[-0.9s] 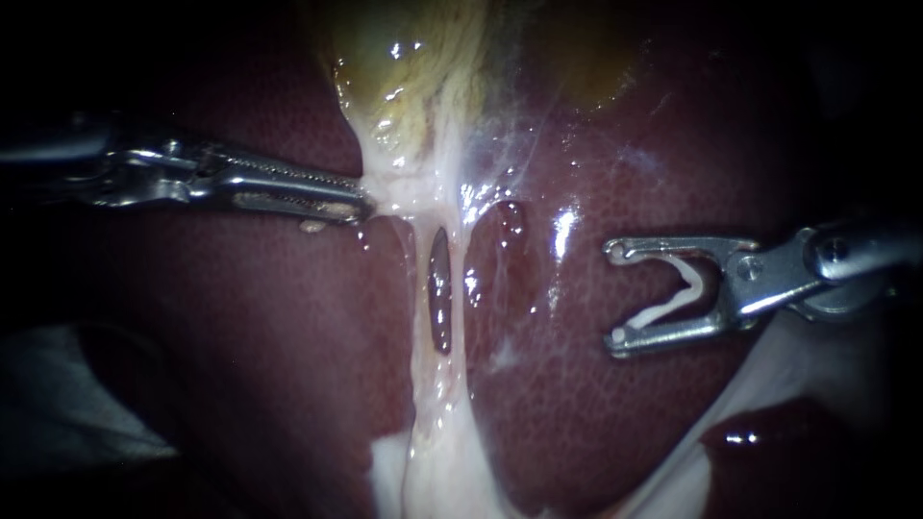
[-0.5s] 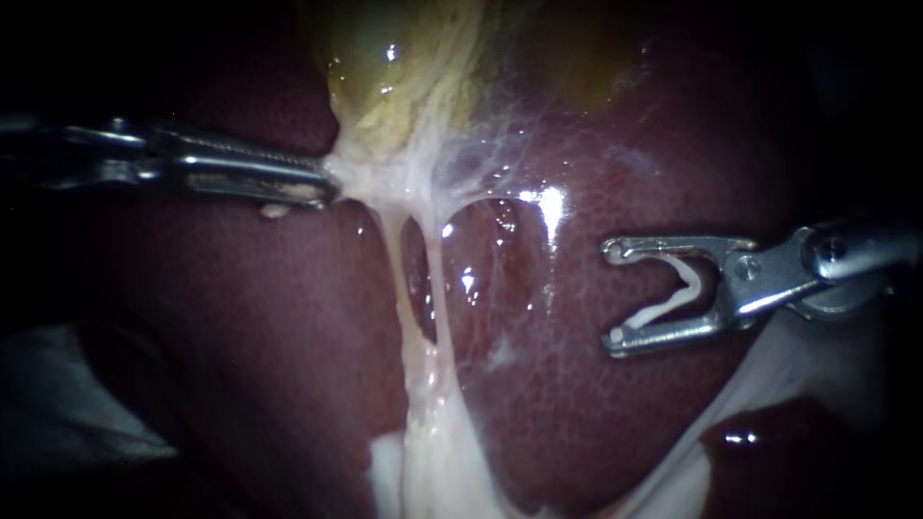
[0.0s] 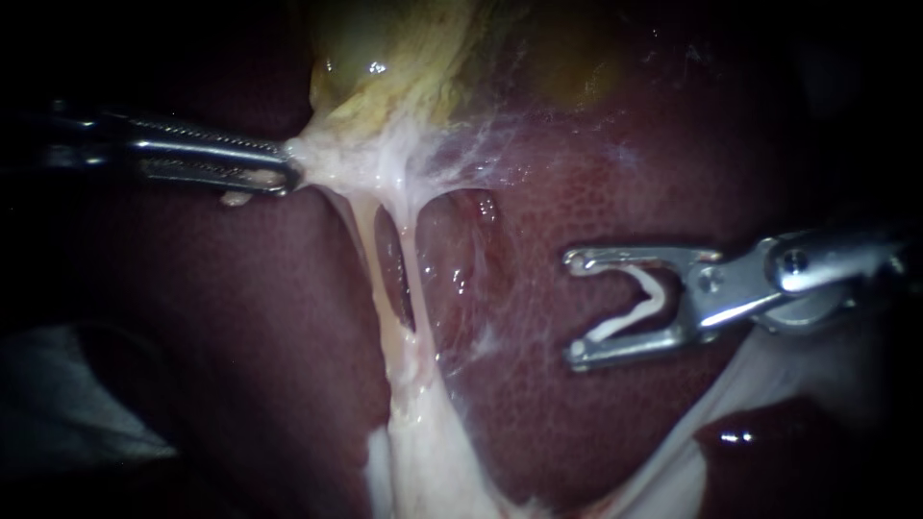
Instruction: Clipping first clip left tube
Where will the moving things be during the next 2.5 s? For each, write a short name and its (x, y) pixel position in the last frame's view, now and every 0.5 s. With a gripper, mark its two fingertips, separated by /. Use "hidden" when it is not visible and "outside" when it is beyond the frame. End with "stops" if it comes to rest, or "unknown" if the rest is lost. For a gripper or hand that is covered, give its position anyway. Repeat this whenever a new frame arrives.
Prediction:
white surgical clip: (625, 304) (550, 316) (475, 328) (411, 342) (387, 383) (382, 396)
right gripper: (567, 261)/(571, 358) (500, 277)/(498, 366) (432, 292)/(426, 374) (366, 307)/(363, 391) (335, 349)/(344, 434) (328, 374)/(336, 431)

